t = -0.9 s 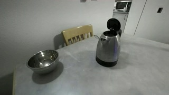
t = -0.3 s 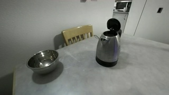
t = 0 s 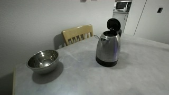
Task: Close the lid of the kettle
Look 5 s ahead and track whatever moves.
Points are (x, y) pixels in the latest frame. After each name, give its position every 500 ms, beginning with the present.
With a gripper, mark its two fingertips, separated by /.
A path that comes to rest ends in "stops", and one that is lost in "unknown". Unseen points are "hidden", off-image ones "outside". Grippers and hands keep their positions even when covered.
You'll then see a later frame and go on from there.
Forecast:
black kettle lid: (114, 25) (114, 25) (114, 25) (114, 25) (114, 25) (114, 25) (113, 27) (111, 31) (110, 33) stops
black robot gripper: outside (152, 20)/(150, 19) (133, 21)/(131, 20) (130, 20)/(130, 15) (126, 19)/(126, 12) (118, 19)/(118, 14) (115, 23)/(115, 22) (112, 29)/(113, 29) (110, 32)/(112, 33) (109, 32)/(111, 33) (109, 33)/(110, 33)

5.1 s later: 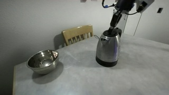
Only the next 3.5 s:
black robot gripper: (109, 33)/(110, 33) (110, 33)/(110, 33) (111, 33)/(111, 32) (111, 32)/(110, 31) (112, 31)/(111, 29) (116, 31)/(115, 26) (117, 29)/(115, 26) (117, 28)/(116, 26)

